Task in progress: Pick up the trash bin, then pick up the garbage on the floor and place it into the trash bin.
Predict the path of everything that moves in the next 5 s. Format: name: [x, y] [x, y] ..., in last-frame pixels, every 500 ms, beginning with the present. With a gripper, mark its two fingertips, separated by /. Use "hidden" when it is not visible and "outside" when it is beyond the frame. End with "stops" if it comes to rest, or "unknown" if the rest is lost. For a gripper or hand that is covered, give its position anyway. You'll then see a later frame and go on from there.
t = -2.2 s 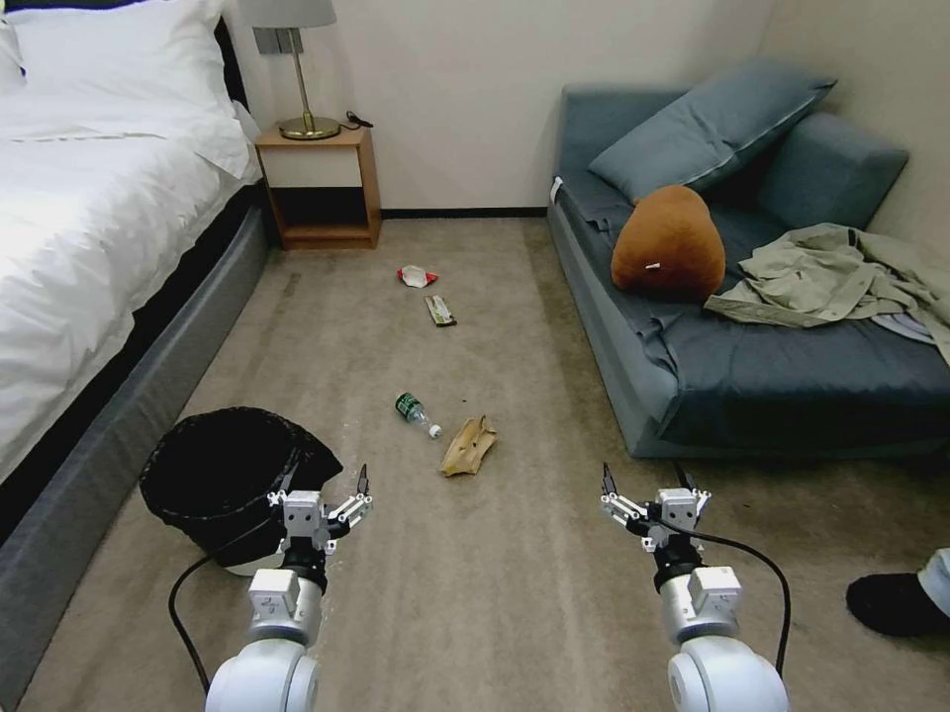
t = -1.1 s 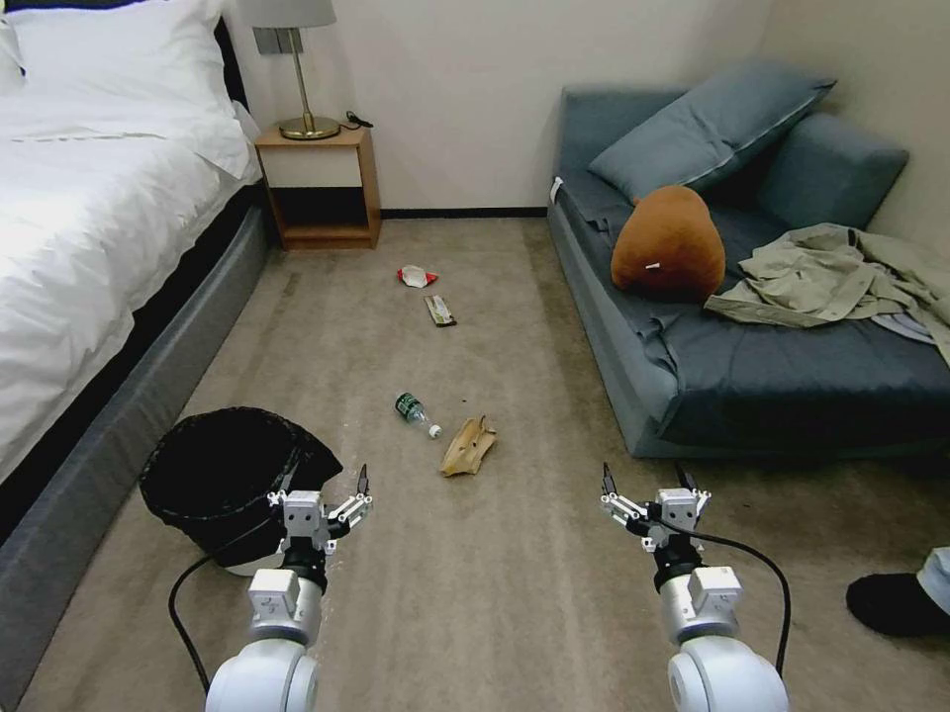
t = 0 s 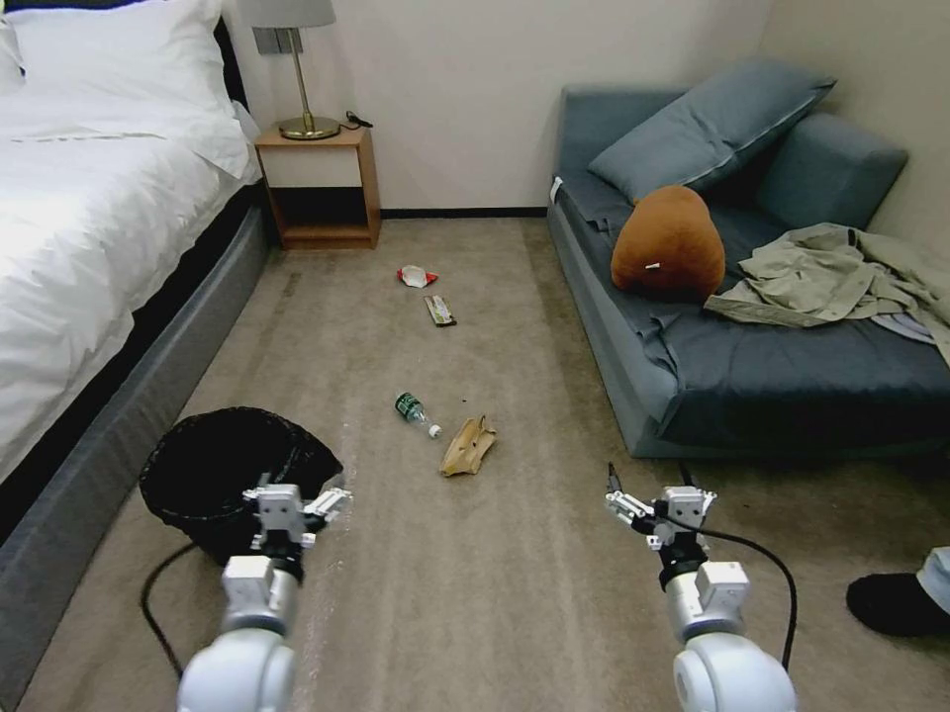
trash bin with black liner: [239, 488] [239, 488] [239, 488] [239, 488] [239, 488] [239, 488] [239, 488] [239, 488] [238, 489] [231, 490] [216, 492]
robot's left gripper: [278, 469]/[341, 469] [189, 464]/[255, 457] [120, 457]/[192, 447] [116, 457]/[183, 448] [92, 463]/[159, 452] [80, 471]/[145, 459] [95, 479]/[157, 468] [111, 483]/[170, 473] [121, 487]/[176, 479] [137, 490]/[155, 487] [139, 488]/[150, 486]
robot's right gripper: [680, 467]/[612, 468] [708, 483]/[641, 473] [710, 506]/[642, 494] [708, 508]/[640, 496] [703, 513]/[636, 502] [696, 514]/[629, 503] [694, 512]/[628, 501] [689, 512]/[623, 503] [682, 507]/[617, 499] stops

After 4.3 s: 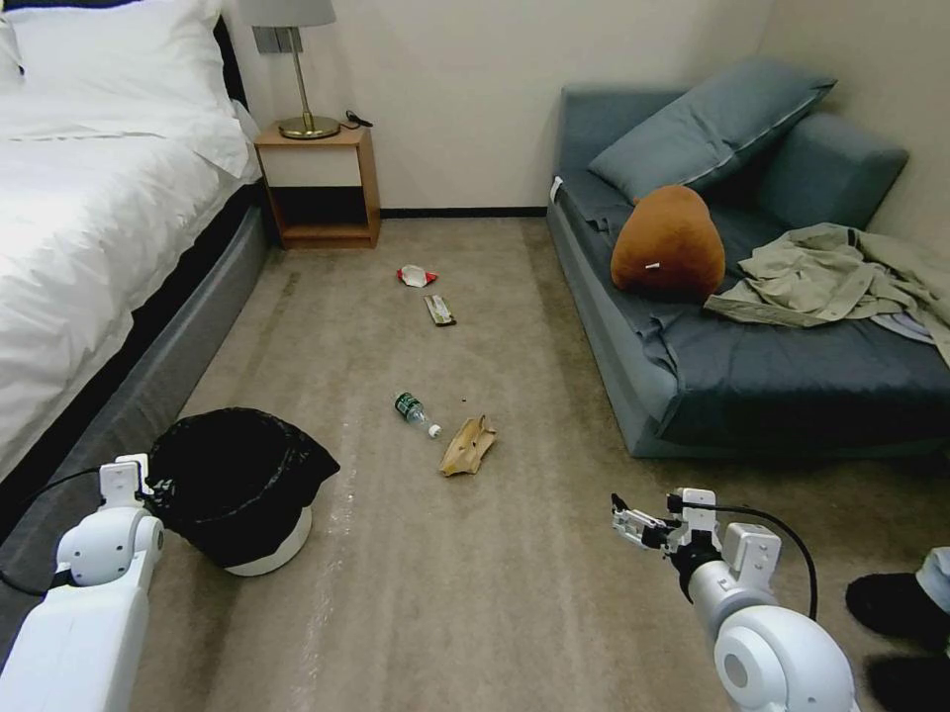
trash bin with black liner: [237, 489] [222, 491] [207, 493] [196, 493] [203, 487] [210, 481] stops
crumpled brown paper bag: [468, 446] [468, 446] [468, 446] [468, 446] [468, 446] [468, 446] [467, 447] [467, 448] [466, 449] [466, 455] [467, 468]
robot's left gripper: [130, 488]/[165, 482] [142, 489]/[152, 487] [126, 472]/[134, 471] [123, 454]/[127, 454] [130, 433]/[135, 433] [140, 437]/[144, 437] stops
robot's right gripper: [681, 507]/[616, 498] [680, 508]/[615, 499] [681, 511]/[615, 502] [676, 516]/[611, 507] [673, 509]/[609, 502] [667, 513]/[603, 506] [662, 517]/[599, 511] [659, 522]/[597, 517] [657, 525]/[595, 520] stops

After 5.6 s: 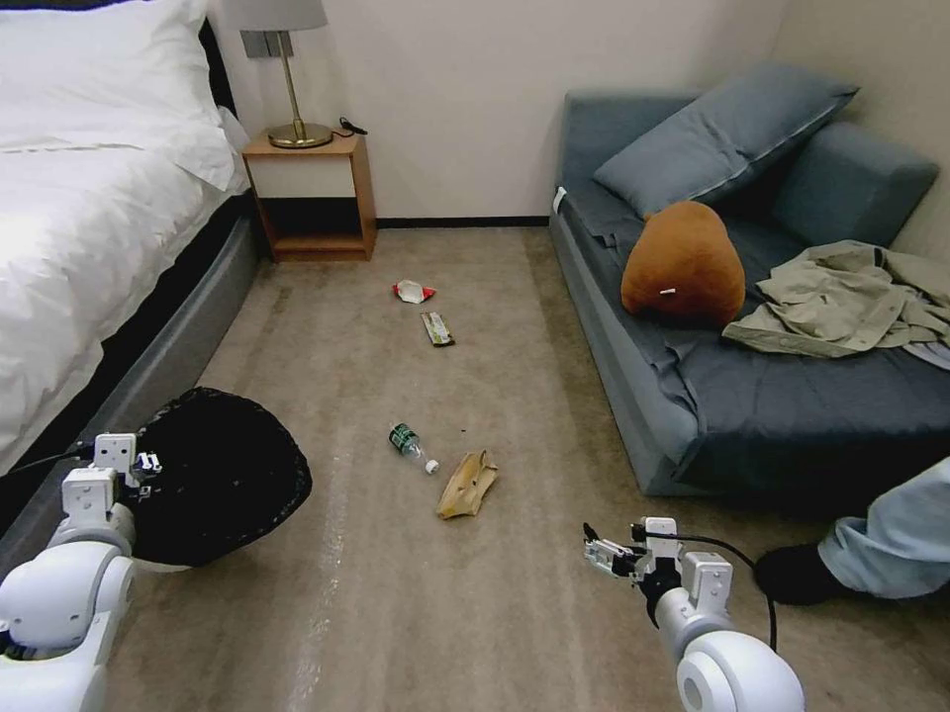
trash bin with black liner: [214, 478] [214, 476] [212, 475] [211, 475] [211, 476] [212, 475] [216, 477] [228, 488] [237, 493] stops
crumpled brown paper bag: [468, 487] [468, 507] [468, 543] [468, 583] [467, 624] [466, 657] [466, 657] [466, 657] [466, 659] [467, 661] [478, 650]
plastic bottle with green label: [411, 446] [410, 466] [406, 495] [402, 528] [398, 563] [393, 590] stops
robot's left gripper: [140, 443]/[144, 443] [140, 441]/[145, 441] [137, 439]/[142, 439] [137, 441]/[142, 441] [136, 442]/[141, 442] [140, 437]/[144, 437] [141, 441]/[146, 441] [160, 457]/[165, 457] stops
robot's right gripper: [649, 531]/[587, 527] [647, 532]/[585, 530] [640, 534]/[580, 532] [638, 538]/[577, 537] [630, 541]/[570, 541] [617, 538]/[558, 542] [530, 567]/[478, 593] [509, 590]/[462, 623] [514, 617]/[469, 651] [502, 622]/[473, 645] [494, 619]/[490, 623]

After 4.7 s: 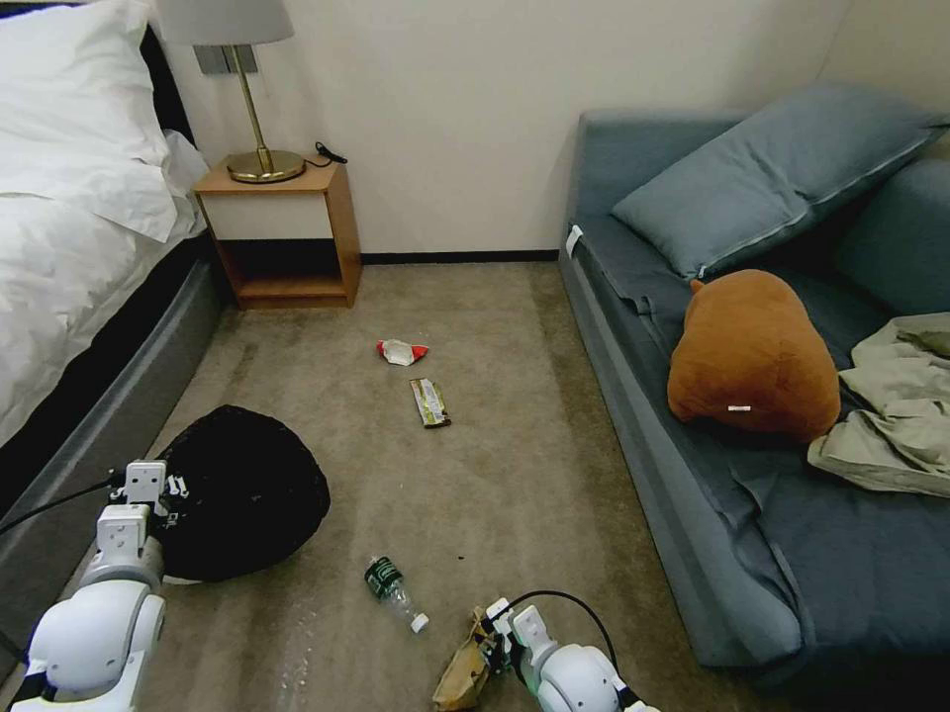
trash bin with black liner: [237, 494] [235, 489] [251, 488] [267, 487] [280, 486] [278, 485] [276, 483] [271, 482] [255, 479] [239, 477] [232, 483]
crumpled brown paper bag: [468, 662] [485, 642] [448, 574] [411, 507] [373, 457] [332, 479] [290, 500] [253, 517] [237, 514] [220, 511] [210, 516]
robot's left gripper: [166, 462]/[170, 462] [164, 459]/[168, 459] [181, 457]/[185, 457] [196, 456]/[200, 456] [218, 455]/[221, 455] [214, 452]/[218, 452] [222, 448]/[226, 448] [211, 452]/[215, 452] [179, 454]/[182, 454] [171, 446]/[175, 446] [161, 449]/[165, 449]
robot's right gripper: [498, 624]/[479, 639] [495, 603]/[495, 603] [523, 512]/[523, 512] [475, 442]/[474, 443] [365, 420]/[365, 420] [308, 421]/[308, 421] [301, 436]/[289, 444] [323, 427]/[282, 455] [428, 438]/[382, 468] [440, 523]/[395, 555] [420, 541]/[373, 575]

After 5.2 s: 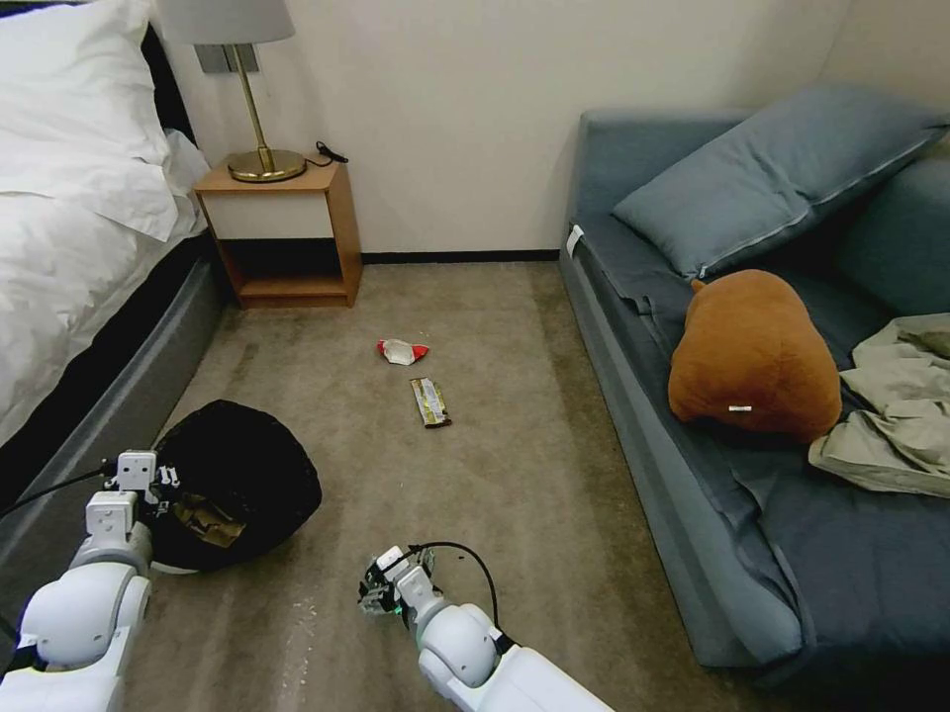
trash bin with black liner: [232, 487] [235, 492] [234, 490] [230, 488] [214, 481] [197, 478] [147, 489] [159, 484] [158, 479] [164, 481] [169, 483]
crumpled brown paper bag: [209, 519] [208, 527] [208, 524] [206, 522] [193, 515] [178, 510] [123, 527] [135, 519] [136, 511] [148, 506] [160, 502]
plastic bottle with green label: [393, 590] [393, 590] [393, 590] [393, 590] [393, 590] [393, 590] [393, 590] [393, 590] [394, 587] [399, 572] [403, 556]
robot's left gripper: [161, 453]/[165, 453] [164, 460]/[168, 460] [163, 460]/[167, 460] [161, 456]/[165, 456] [145, 450]/[148, 450] [122, 447]/[126, 447] [77, 452]/[82, 452] [89, 446]/[93, 446] [90, 439]/[94, 439] [98, 444]/[102, 445] [102, 446]/[106, 446]
robot's right gripper: [411, 547]/[364, 584] [407, 554]/[362, 590] [404, 561]/[360, 598] [393, 575]/[371, 595] [391, 572]/[391, 572] [395, 557]/[395, 557] [397, 547]/[392, 552] [403, 562]/[379, 593] [408, 564]/[375, 607] [413, 575]/[389, 608] [413, 577]/[406, 587]

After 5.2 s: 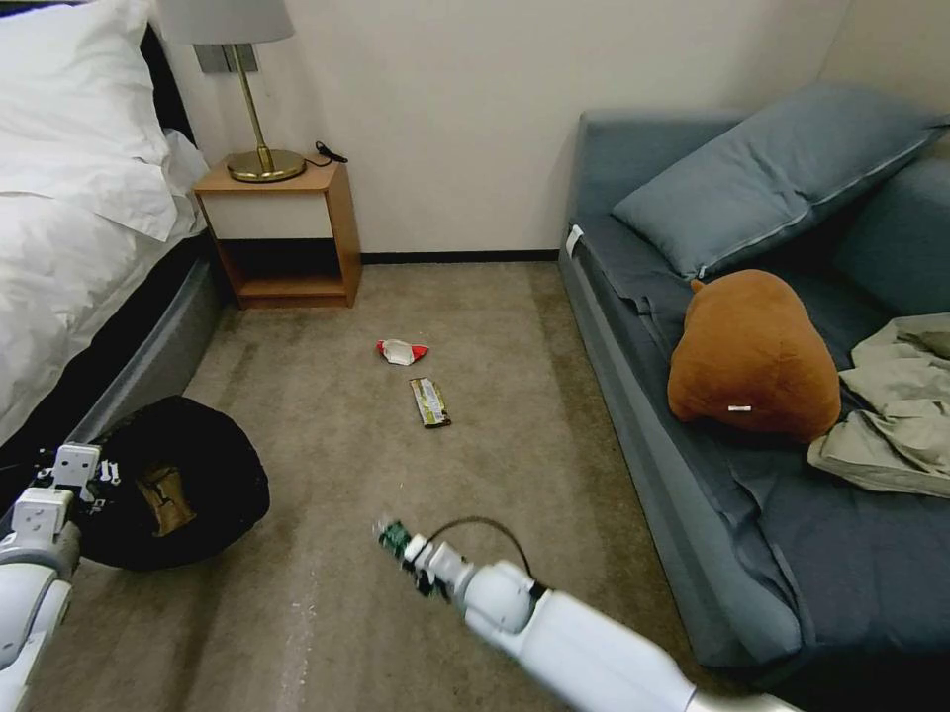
trash bin with black liner: [171, 484] [203, 465] [228, 457] [234, 455] [237, 454] [231, 452] [212, 452] [201, 452] stops
crumpled brown paper bag: [165, 500] [201, 479] [224, 469] [227, 470] [226, 470] [219, 467] [202, 467] [192, 469] stops
plastic bottle with green label: [405, 550] [387, 447] [303, 394] [248, 410] [219, 446] [215, 472] [208, 472] [197, 473] stops
robot's left gripper: [104, 444]/[109, 444] [137, 427]/[141, 428] [168, 419]/[172, 419] [174, 418]/[178, 418] [176, 416]/[180, 417] [172, 419]/[176, 419] [141, 416]/[145, 417] [125, 412]/[129, 413] [117, 418]/[121, 418] [121, 418]/[125, 418] [124, 423]/[128, 424]
robot's right gripper: [416, 550]/[410, 557] [407, 457]/[401, 465] [321, 402]/[314, 410] [262, 421]/[255, 429] [252, 453]/[227, 481] [282, 435]/[235, 487] [379, 407]/[332, 442] [471, 410]/[426, 432] [500, 428]/[456, 446] [506, 432]/[461, 450] [508, 434]/[465, 453]

